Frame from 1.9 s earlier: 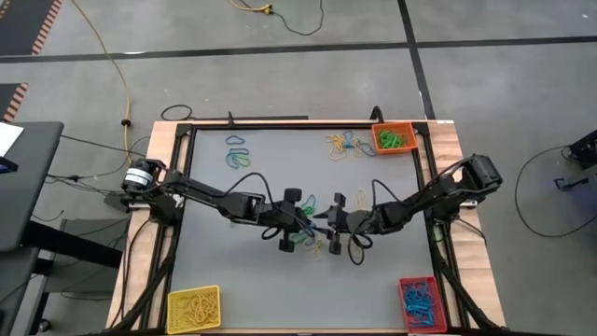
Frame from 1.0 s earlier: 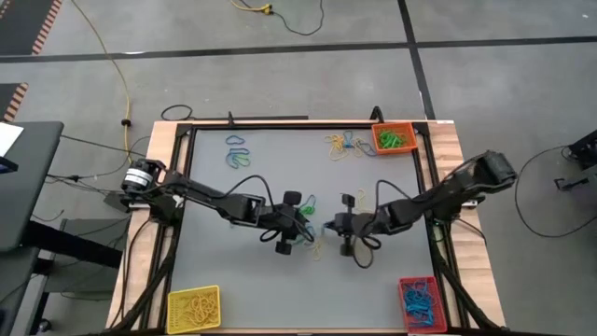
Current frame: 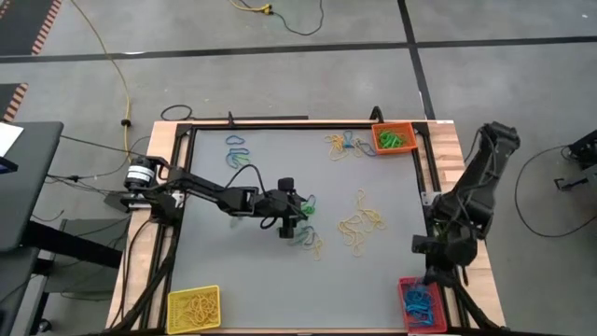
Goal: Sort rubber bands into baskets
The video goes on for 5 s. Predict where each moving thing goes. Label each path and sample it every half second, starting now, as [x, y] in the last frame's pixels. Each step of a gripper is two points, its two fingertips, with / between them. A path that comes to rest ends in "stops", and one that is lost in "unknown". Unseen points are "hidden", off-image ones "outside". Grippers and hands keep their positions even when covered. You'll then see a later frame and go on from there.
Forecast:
blue rubber band: [420, 287] [421, 299] stops
robot's left gripper: [308, 201]/[308, 215] [314, 195]/[314, 210] [316, 194]/[317, 208] [316, 193]/[316, 208] [314, 193]/[315, 208] [303, 187]/[304, 200] [288, 180]/[291, 193] [268, 154]/[275, 164] [241, 146]/[250, 153] [241, 147]/[249, 154] [247, 152]/[249, 154]
robot's right gripper: [425, 285]/[425, 285] [429, 313]/[429, 312] [431, 313]/[431, 312] [432, 314]/[436, 304] [416, 295]/[419, 284] [375, 250]/[376, 237] [343, 218]/[346, 204] [322, 222]/[325, 210] [318, 224]/[320, 211] stops

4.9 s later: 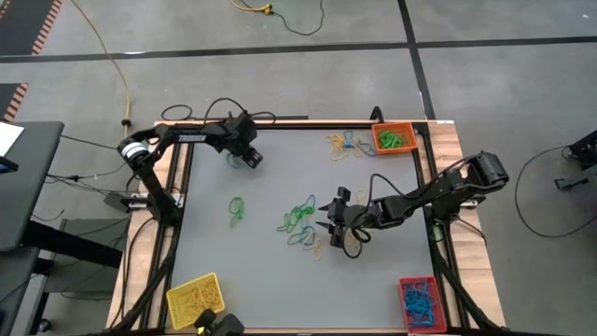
robot's left gripper: [246, 150]/[251, 155] [256, 152]/[256, 152] [288, 174]/[288, 174] [298, 207]/[298, 207] [302, 214]/[302, 214] [303, 216]/[303, 216] [303, 216]/[303, 216] [302, 202]/[301, 207] [295, 194]/[294, 205] [297, 207]/[296, 219] [301, 227]/[298, 240]
robot's right gripper: [316, 223]/[319, 210] [316, 220]/[319, 207] [310, 200]/[314, 188] [305, 203]/[307, 190] [303, 211]/[303, 197] [302, 215]/[301, 204] [301, 209]/[301, 209] [304, 199]/[304, 199] [315, 181]/[315, 181] [343, 146]/[343, 146] [384, 125]/[385, 125]

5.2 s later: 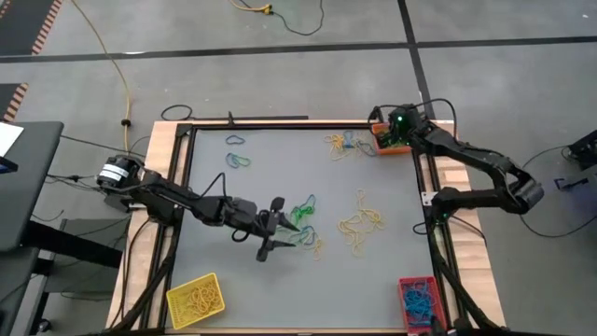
red basket: [422, 304] [422, 304] [422, 304] [422, 304] [422, 304] [422, 304] [422, 304] [422, 304] [422, 304] [415, 299] [400, 287]
blue rubber band: [418, 301] [418, 301] [418, 301] [418, 301] [418, 301] [418, 301] [418, 301] [418, 301] [418, 301] [412, 297] [396, 286]
blue rubber band: hidden hidden hidden [378, 236] [399, 272] [414, 293] [415, 300] [415, 300] [415, 300] [409, 295] [393, 284]
robot's left gripper: [300, 232]/[296, 245] [299, 233]/[296, 246] [299, 231]/[296, 244] [300, 226]/[297, 239] [301, 220]/[298, 233] [302, 218]/[300, 231] [302, 215]/[300, 228] [302, 215]/[300, 228] [302, 215]/[300, 228] [302, 212]/[301, 225] [297, 185]/[299, 197]
robot's right gripper: [392, 125]/[393, 125] [381, 133]/[381, 133] [368, 193]/[368, 193] [378, 238]/[378, 237] [406, 273]/[406, 273] [425, 295]/[425, 295] [437, 315]/[437, 314] [434, 318]/[439, 309] [437, 324]/[441, 316] [427, 320]/[432, 311] [405, 305]/[407, 295]

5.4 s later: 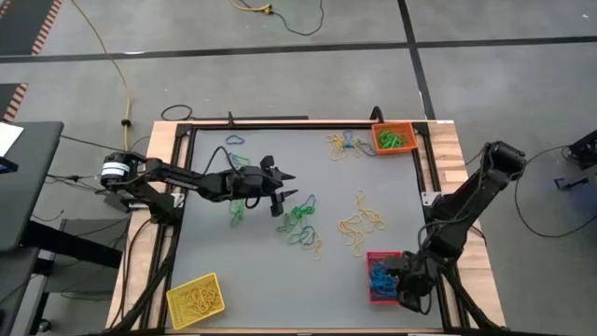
red basket: [387, 277] [387, 277] [409, 295] [414, 294] stops
blue rubber band: [383, 277] [383, 277] [403, 299] hidden hidden [416, 294] stops
blue rubber band: [381, 275] [381, 275] [400, 298] hidden hidden [414, 292] stops
robot's left gripper: [295, 178]/[298, 190] [296, 180]/[298, 191] [296, 180]/[298, 191] [296, 180]/[298, 191] [296, 182]/[298, 194] [294, 175]/[297, 186] [268, 150]/[273, 159] [239, 139]/[246, 146] [231, 137]/[239, 142] [240, 141]/[248, 146] [236, 141]/[245, 145]
robot's right gripper: [399, 302]/[400, 292] [394, 299]/[395, 289] [415, 320]/[417, 311] [429, 316]/[431, 306] [436, 312]/[439, 301] [400, 288]/[401, 277] [349, 242]/[349, 229] [326, 234]/[326, 222] [319, 227]/[318, 216] stops

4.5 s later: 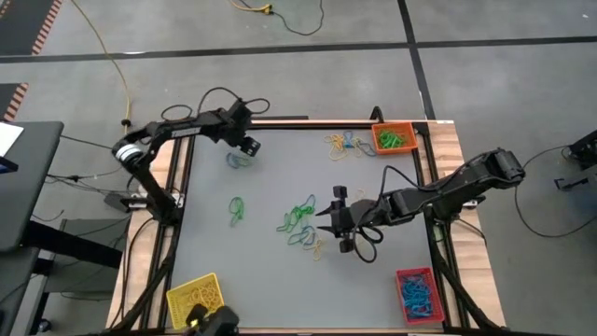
blue rubber band: [309, 237] [309, 237] [309, 237] [309, 237] [309, 237] [309, 237] hidden hidden hidden hidden [341, 258]
robot's left gripper: [240, 141]/[248, 146] [236, 141]/[245, 145] [240, 143]/[243, 144] [249, 146]/[249, 146] [284, 149]/[284, 149] [308, 201]/[308, 201] [321, 238]/[321, 238] [326, 249]/[326, 249] [327, 250]/[327, 250] [326, 250]/[326, 250] [324, 247]/[320, 253]
robot's right gripper: [317, 227]/[316, 215] [320, 228]/[319, 217] [321, 229]/[320, 217] [321, 229]/[320, 217] [325, 227]/[324, 216] [331, 230]/[330, 218] [334, 248]/[332, 236] [329, 246]/[328, 234] [327, 248]/[326, 237] [327, 243]/[327, 243] [337, 250]/[337, 249]

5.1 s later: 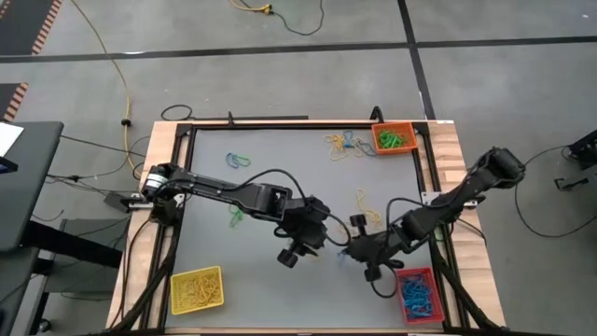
blue rubber band: [341, 258] [386, 275] [410, 286] [413, 290] [413, 291] hidden hidden hidden [414, 294] stops
robot's left gripper: [322, 246]/[317, 254] [314, 245]/[308, 255] [317, 241]/[312, 251] [318, 241]/[313, 250] [318, 241]/[313, 250] [318, 241]/[313, 250] [318, 241]/[313, 250] [318, 241]/[313, 250] [318, 230]/[313, 239] [303, 186]/[302, 196] [277, 159]/[279, 168]
robot's right gripper: [343, 253]/[343, 253] [391, 271]/[391, 271] [421, 283]/[421, 283] [421, 285]/[421, 285] [421, 282]/[421, 282] [437, 296]/[437, 296] [432, 298]/[432, 298] [427, 306]/[428, 302] [428, 292]/[431, 278] [381, 248]/[384, 234] [362, 239]/[364, 225]

